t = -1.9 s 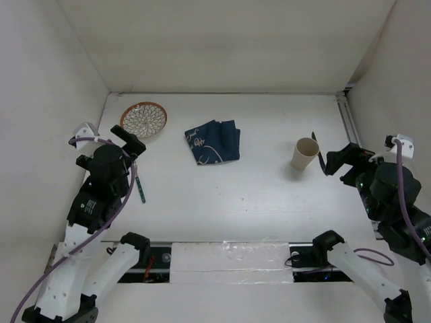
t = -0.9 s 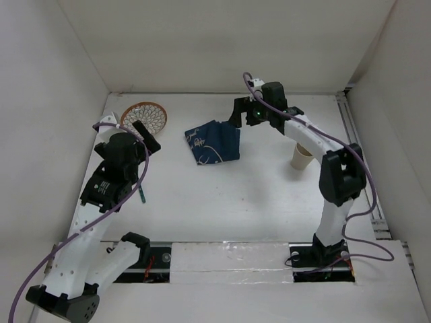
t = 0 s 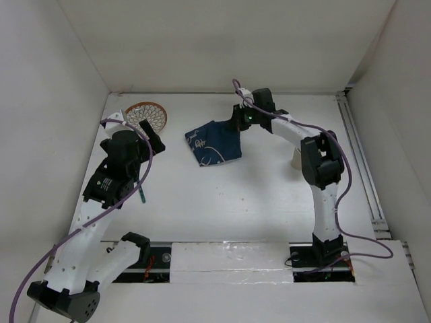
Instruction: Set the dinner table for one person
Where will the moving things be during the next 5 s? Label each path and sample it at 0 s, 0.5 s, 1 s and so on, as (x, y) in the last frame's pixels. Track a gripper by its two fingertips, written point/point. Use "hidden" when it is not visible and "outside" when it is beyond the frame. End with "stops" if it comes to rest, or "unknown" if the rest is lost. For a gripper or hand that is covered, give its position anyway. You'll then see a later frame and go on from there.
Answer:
dark blue cloth placemat: (215, 143) (210, 162) (206, 178) (206, 180) (208, 175) (231, 143) (242, 131) stops
robot's left gripper: (132, 148)/(157, 136) (132, 147)/(158, 136) (137, 148)/(163, 137) (136, 149)/(161, 136) (134, 150)/(159, 137) (136, 149)/(161, 137) (138, 149)/(163, 138) stops
robot's right gripper: (225, 129)/(225, 129) (207, 163)/(210, 155) (209, 217)/(213, 194) (208, 159)/(228, 157) (219, 157)/(221, 157) (245, 120)/(246, 120) (247, 119)/(265, 119) (251, 148)/(268, 149) (252, 151)/(264, 152) (255, 155)/(260, 155) (256, 154)/(261, 154)

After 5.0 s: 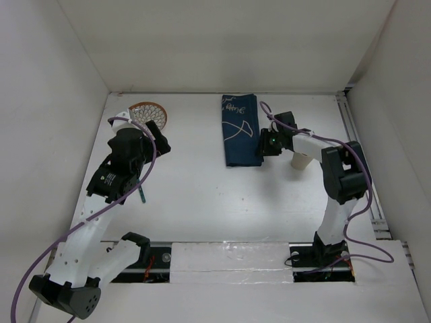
dark blue cloth placemat: (242, 131) (242, 131) (239, 131) (218, 132) (212, 134) (212, 135) (212, 135) (213, 137) (219, 137) (229, 139) (230, 139)
robot's left gripper: (140, 149)/(165, 138) (140, 149)/(165, 138) (140, 149)/(165, 138) (138, 149)/(163, 138) (136, 149)/(161, 137) (135, 149)/(160, 137) (135, 149)/(160, 137) (135, 149)/(160, 137) (138, 150)/(163, 138) (165, 156)/(186, 144) (188, 143)/(207, 131)
robot's right gripper: (256, 154)/(261, 154) (259, 152)/(261, 152) (252, 149)/(252, 149) (177, 136)/(184, 133) (198, 149)/(215, 142) (208, 160)/(219, 155) (212, 161)/(215, 160) (219, 159)/(219, 159) (267, 152)/(267, 152) (267, 148)/(285, 153) (247, 131)/(265, 131)

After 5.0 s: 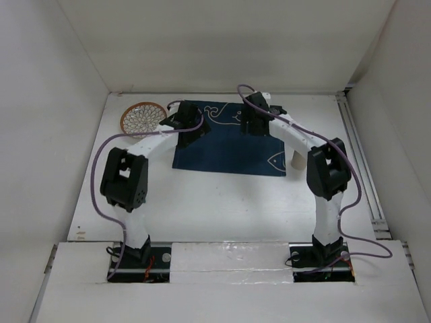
flower-patterned plate: (143, 120) (143, 120) (143, 120) (143, 120) (143, 120) (143, 120) (143, 120) (144, 120) (145, 119) (146, 113) (148, 86)
robot's left gripper: (188, 143)/(207, 131) (188, 153)/(206, 141) (187, 152)/(204, 140) (186, 151)/(204, 139) (184, 151)/(201, 139) (176, 135)/(194, 121) (104, 127)/(116, 107) (118, 140)/(130, 125) (127, 135)/(130, 132) (132, 121)/(133, 121) (129, 95)/(130, 95)
robot's right gripper: (248, 132)/(266, 133) (254, 144)/(271, 144) (252, 137)/(269, 137) (251, 137)/(268, 137) (251, 137)/(268, 137) (251, 122)/(270, 121) (248, 134)/(272, 128) (248, 145)/(271, 137) (246, 148)/(268, 139) (245, 148)/(267, 139) (251, 148)/(272, 140)

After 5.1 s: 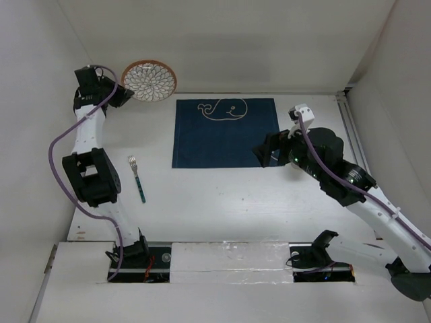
flower-patterned plate: (149, 81) (211, 99) (229, 118) (229, 121) (230, 126) stops
beige cup: (304, 153) (304, 153) (304, 153) (304, 153) (304, 153) (304, 153) (304, 153) (305, 153) (298, 140) (278, 106) (267, 101)
robot's left gripper: (134, 93)/(134, 92) (191, 105)/(191, 104) (210, 122)/(210, 122) (212, 124)/(212, 124) (212, 129)/(214, 127) (203, 132)/(216, 119) (178, 115)/(196, 100) (156, 142)/(180, 131) (150, 155)/(174, 146) stops
robot's right gripper: (253, 147)/(275, 139) (269, 143)/(292, 138) (274, 146)/(297, 141) (270, 148)/(294, 143) (270, 149)/(293, 144) (270, 149)/(293, 144) (298, 136)/(322, 144) (315, 149)/(332, 158) (312, 140)/(313, 141) (286, 107)/(286, 107) (274, 93)/(275, 93)

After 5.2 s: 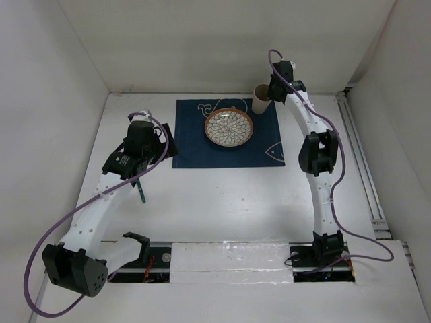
black knife: hidden hidden hidden hidden (320, 153) (320, 153) (319, 153) (317, 152) (315, 151) (309, 149) (289, 141)
robot's left gripper: (151, 154)/(175, 147) (151, 154)/(176, 147) (152, 155)/(177, 148) (145, 155)/(170, 147) (137, 157)/(162, 146) (144, 157)/(168, 147) stops
robot's right gripper: (272, 96)/(273, 96) (277, 94)/(278, 94) (268, 90)/(284, 95) (270, 79)/(289, 85) (309, 135)/(328, 145) (313, 156)/(331, 167) (311, 158)/(327, 165) (314, 159)/(320, 161) (315, 159)/(316, 160) (309, 157)/(311, 157) (287, 146)/(289, 146)

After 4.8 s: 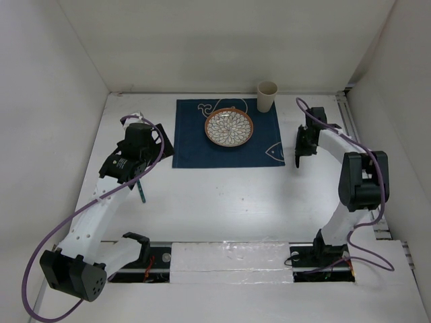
black knife: (298, 146) (275, 136) (267, 137) stops
green-handled fork: (137, 179) (137, 179) (137, 179) (137, 179) (137, 179) (137, 179) (138, 177) (142, 165) (156, 131) (186, 139) (191, 139)
robot's left gripper: (145, 157)/(170, 146) (144, 156)/(169, 146) (144, 156)/(169, 146) (144, 156)/(169, 146) (141, 156)/(166, 145) (130, 177)/(148, 159) (138, 192)/(150, 177) (147, 175)/(148, 174) (161, 132)/(162, 131) (189, 142)/(190, 142) (190, 147)/(191, 147)
robot's right gripper: (298, 154)/(299, 154) (274, 145)/(276, 146) (267, 141)/(269, 141) (268, 145)/(269, 145) (263, 143)/(274, 144) (219, 165)/(238, 159) (211, 178)/(229, 169) (216, 171)/(233, 163) (222, 164)/(240, 158) (228, 161)/(247, 155) (228, 161)/(247, 155)

